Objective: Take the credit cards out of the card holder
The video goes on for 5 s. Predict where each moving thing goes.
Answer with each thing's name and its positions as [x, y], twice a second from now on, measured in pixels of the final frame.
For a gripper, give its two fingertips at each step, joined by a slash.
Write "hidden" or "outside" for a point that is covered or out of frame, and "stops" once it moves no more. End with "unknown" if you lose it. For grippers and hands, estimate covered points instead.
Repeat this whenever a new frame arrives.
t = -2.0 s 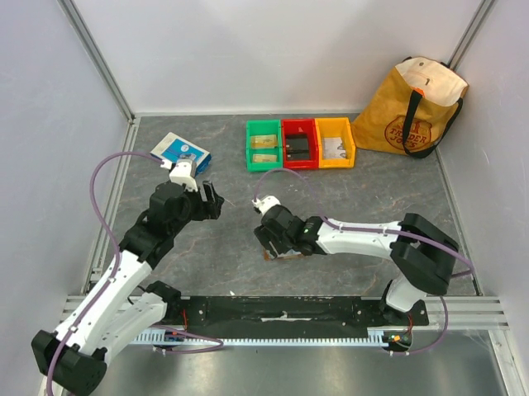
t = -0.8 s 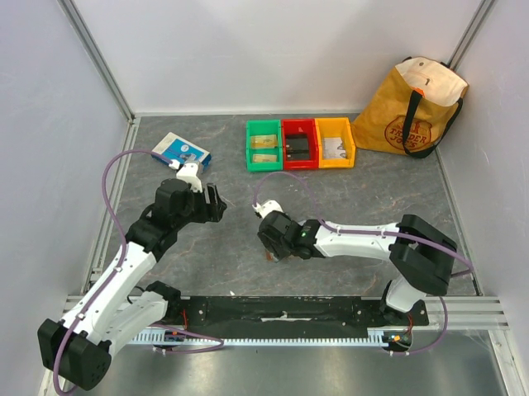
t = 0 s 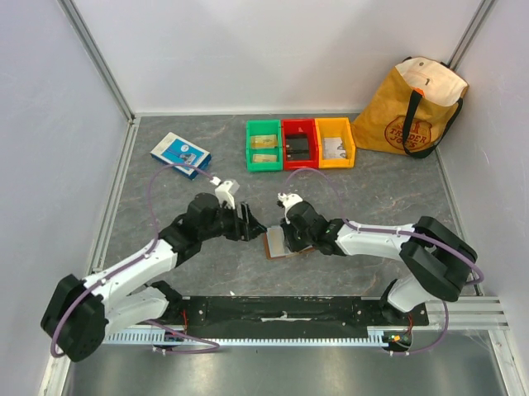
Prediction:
brown card holder: [289, 240] [290, 240] [290, 240] [290, 240] [293, 238] [298, 235] [297, 235] [297, 239] [298, 238] stops
gold credit card: [276, 243] [277, 243] [278, 243] [278, 243] [282, 244] [289, 243] [288, 242] [286, 242] [288, 241] stops
robot's left gripper: [251, 226]/[265, 228] [266, 233]/[280, 232] [271, 234]/[283, 231] [274, 236]/[287, 232] [279, 239]/[291, 235] [281, 240]/[293, 235] [281, 237]/[293, 233] [285, 225]/[294, 222] [285, 237]/[288, 236] stops
robot's right gripper: [286, 242]/[288, 241] [289, 242]/[289, 242] [289, 242]/[289, 242] [289, 242]/[289, 242] [289, 242]/[296, 239] [290, 242]/[303, 237] [291, 240]/[300, 236] [294, 241]/[297, 240] [295, 239]/[300, 238] [308, 226]/[319, 226] [299, 226]/[307, 224]

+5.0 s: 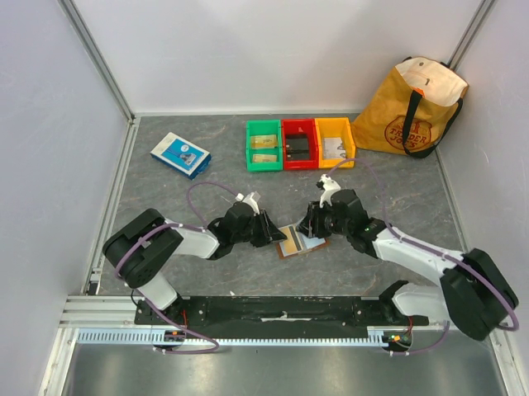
brown card holder: [302, 238] [301, 238] [298, 239] [294, 240] [286, 245] [283, 245] [282, 242] stops
gold credit card: [290, 240] [289, 240] [286, 240] [282, 242] [273, 245] [269, 245] [269, 244] [269, 244] [270, 246] [272, 245] [275, 243]
robot's left gripper: [282, 238]/[286, 237] [278, 240]/[281, 238] [273, 241]/[277, 240] [267, 243]/[271, 241] [257, 244]/[262, 242] [259, 245]/[263, 244] [258, 246]/[262, 245] [265, 240]/[269, 240] [266, 245]/[268, 244] stops
robot's right gripper: [297, 228]/[305, 226] [304, 236]/[309, 236] [297, 236]/[301, 236] [290, 243]/[291, 243] [276, 249]/[279, 249] [277, 246]/[279, 246] [276, 244]/[276, 244] [275, 245]/[275, 245] [279, 247]/[279, 247] [283, 243]/[283, 243] [283, 243]/[286, 243]

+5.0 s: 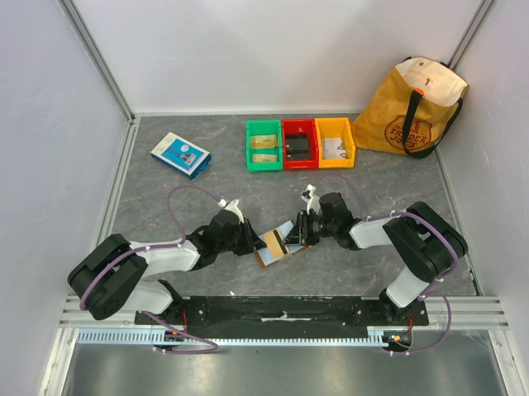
gold credit card: [275, 243] [278, 242] [289, 235] [293, 223] [292, 213] [290, 207] [287, 202] [284, 199] [261, 185] [257, 167] [261, 139]
robot's left gripper: [263, 245]/[265, 245] [263, 245]/[265, 245] [263, 245]/[265, 245] [256, 230]/[272, 226] [259, 217]/[277, 228] [280, 214]/[294, 236] [282, 210]/[289, 220] [282, 212]/[282, 212] [252, 194]/[252, 194] [250, 177]/[250, 177] [258, 140]/[258, 140]
robot's right gripper: [284, 243]/[286, 243] [283, 242]/[283, 242] [296, 234]/[296, 234] [301, 222]/[301, 222] [299, 212]/[299, 212] [296, 208]/[296, 208] [296, 204]/[296, 204] [295, 201]/[296, 201] [294, 195]/[305, 196] [303, 200]/[319, 193] [309, 206]/[328, 197]

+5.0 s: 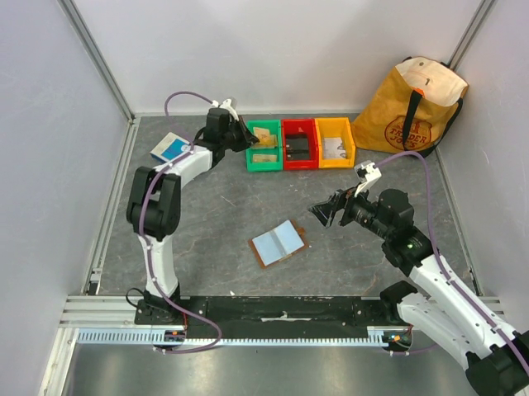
robot's left gripper: [259, 141]/[259, 141] [263, 140]/[263, 140] [254, 139]/[269, 134] [228, 126]/[248, 122] [181, 180]/[207, 176] [176, 191]/[202, 188] [195, 200]/[218, 199] [231, 224]/[249, 224] [243, 235]/[250, 234] [253, 242]/[254, 242] [255, 247]/[255, 247]
robot's right gripper: [309, 206]/[328, 197] [310, 209]/[330, 200] [313, 213]/[333, 204] [303, 227]/[321, 217] [271, 254]/[287, 238] [265, 260]/[278, 245] [269, 250]/[272, 248] [279, 242]/[281, 241] [267, 253]/[282, 240] stops

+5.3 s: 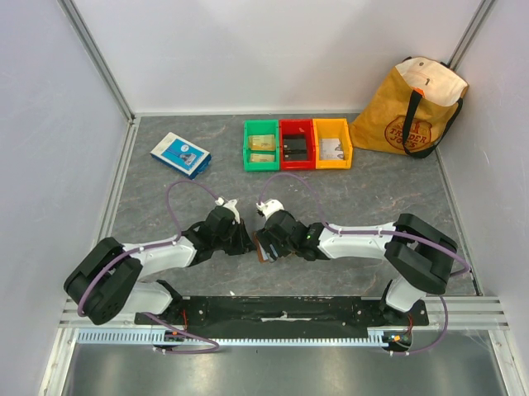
brown card holder: [281, 242] [281, 241] [281, 241] [281, 239] [281, 237] [288, 231] [298, 222] [298, 221] [292, 224] [286, 227] [286, 227]
silver credit card: hidden hidden hidden hidden hidden [279, 238] [297, 231] [297, 231] [288, 233] [275, 232] [276, 232]
robot's left gripper: [254, 248]/[255, 248] [255, 247]/[256, 247] [256, 247]/[256, 247] [256, 247]/[256, 247] [257, 246]/[257, 246] [257, 246]/[257, 246] [254, 247]/[256, 247] [254, 246]/[258, 246] [256, 243]/[259, 242] [256, 241]/[259, 241] [265, 234]/[267, 234]
robot's right gripper: [268, 250]/[285, 238] [265, 249]/[284, 237] [265, 249]/[283, 238] [266, 250]/[284, 238] [274, 244]/[290, 234] [295, 228]/[312, 221] [314, 215]/[332, 210] [308, 211]/[319, 208] [299, 230]/[309, 226] [285, 240]/[292, 237] [284, 231]/[287, 231]

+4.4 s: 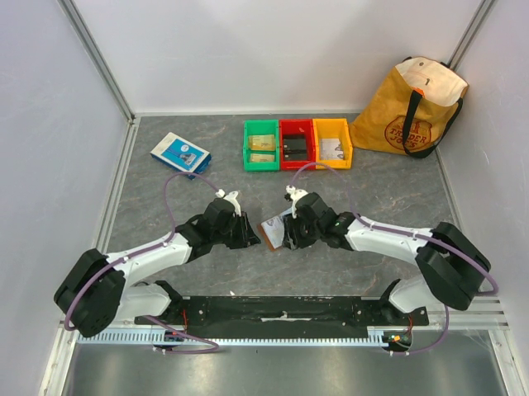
brown card holder: [286, 227] [286, 227] [286, 227] [285, 233] [285, 243] [286, 244] stops
silver credit card: [275, 232] [276, 232] [276, 232] [275, 237] [273, 246] stops
robot's left gripper: [256, 241]/[259, 241] [264, 234]/[267, 233] [265, 239]/[267, 239] [262, 243]/[263, 243] [256, 242]/[257, 242] [266, 246]/[267, 246] stops
robot's right gripper: [284, 244]/[292, 241] [284, 230]/[287, 229] [287, 233]/[289, 233] [285, 240]/[286, 239] [284, 245]/[285, 245] [285, 246]/[286, 246] [284, 250]/[285, 250] [284, 252]/[284, 252] [292, 250]/[292, 250] [289, 249]/[292, 249] [284, 252]/[286, 252]

